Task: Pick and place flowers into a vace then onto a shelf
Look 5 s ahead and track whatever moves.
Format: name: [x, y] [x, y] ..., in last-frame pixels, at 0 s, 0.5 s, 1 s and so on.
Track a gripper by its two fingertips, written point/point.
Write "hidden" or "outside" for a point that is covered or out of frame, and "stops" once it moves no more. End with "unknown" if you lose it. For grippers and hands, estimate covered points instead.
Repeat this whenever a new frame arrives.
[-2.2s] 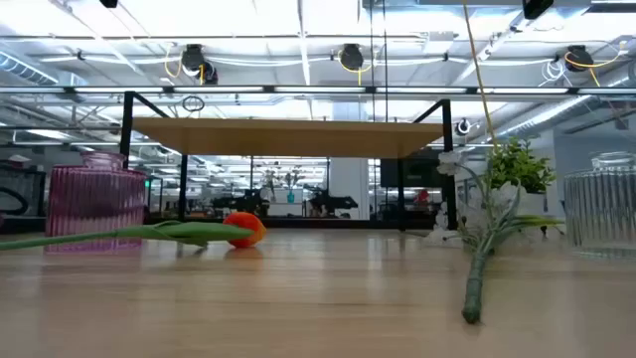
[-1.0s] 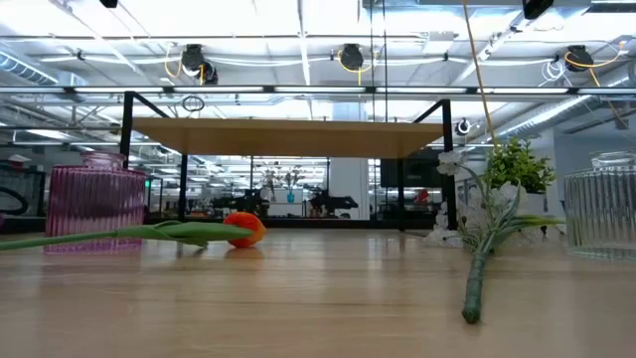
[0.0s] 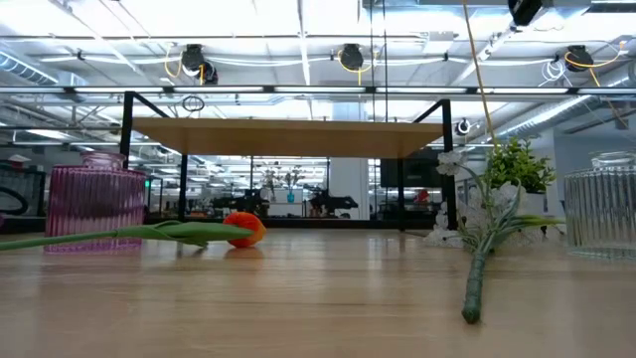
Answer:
pink ribbed glass vase: [96, 203] [96, 203] [96, 203] [96, 203] [96, 203] [96, 203] [96, 203] [102, 203] [107, 203] [114, 203] [117, 203]
left gripper: outside outside outside outside outside outside [68, 149]/[74, 145] [67, 161]/[74, 155] [66, 174]/[75, 165] [84, 170]/[91, 165] [107, 166]/[121, 163]

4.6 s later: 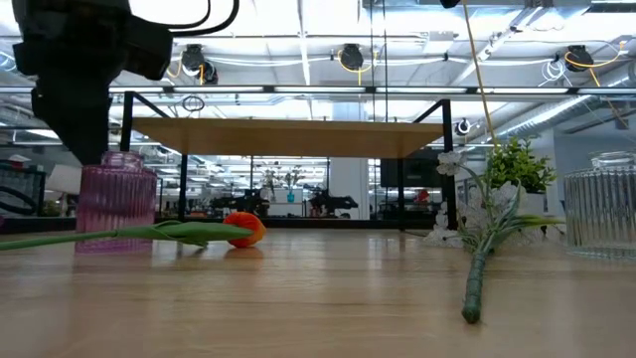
pink ribbed glass vase: [116, 203] [117, 203] [123, 187] [154, 134] [223, 28] [215, 82] [221, 98] [214, 101] [230, 100] stops
left gripper: [91, 170]/[100, 165] [111, 165]/[126, 163] [122, 146]/[134, 144] [129, 134]/[139, 133] outside [207, 55]/[223, 56] [219, 79]/[232, 79] [216, 82]/[223, 81] [226, 78]/[237, 78] [220, 80]/[232, 75] [214, 82]/[227, 73]

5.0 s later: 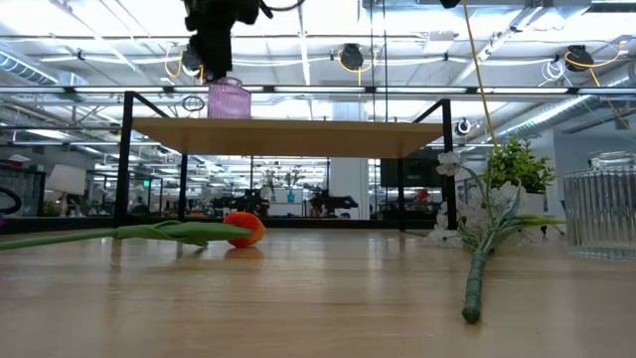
clear ribbed glass vase: [608, 206] [608, 206] [608, 206] [606, 206] [606, 205] [610, 205] [618, 176] [518, 51] hidden [356, 80] [361, 99]
right gripper: outside outside outside [624, 109]/[545, 74] [615, 164]/[540, 113] [618, 167]/[538, 118] [629, 125]/[550, 110] outside outside [361, 58]/[366, 54] [363, 80]/[368, 75]

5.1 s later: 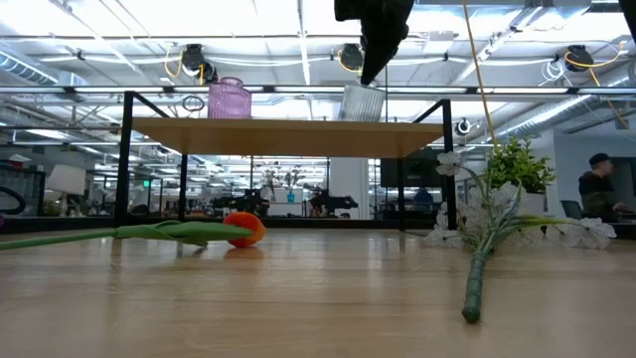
right gripper: [364, 86]/[369, 81] [368, 87]/[374, 83] outside outside outside outside outside [557, 73]/[536, 58] [564, 110]/[544, 104] [558, 110]/[538, 104] [549, 106]/[530, 99]

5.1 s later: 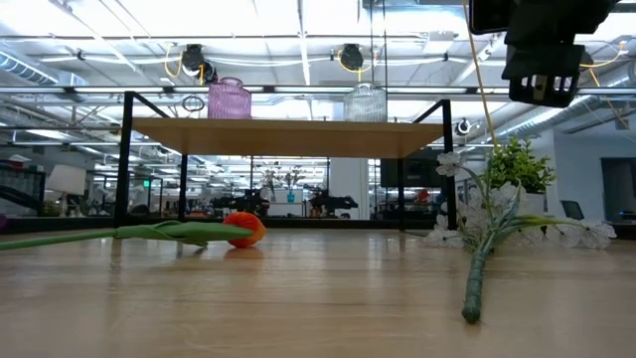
purple flower bunch: [2, 220] [14, 187] hidden [217, 3] [237, 3] [250, 5] [263, 8] [262, 8] [265, 18] [266, 24] [266, 26]
right gripper: [547, 105]/[529, 97] [547, 104]/[527, 95] [542, 100]/[517, 85] [541, 99]/[513, 80] [526, 92]/[487, 49] [520, 91]/[470, 43] stops

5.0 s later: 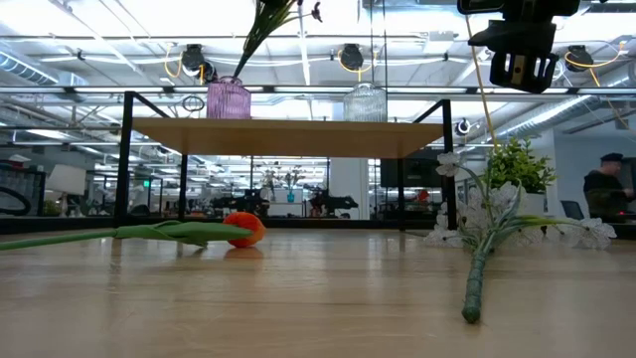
purple flower bunch: [266, 26] [267, 27] [267, 37] [268, 42] stops
left gripper: [268, 7]/[278, 4] [269, 7]/[281, 4] outside outside outside [176, 45]/[148, 89] [154, 163]/[124, 187] [143, 236]/[123, 241] outside outside outside

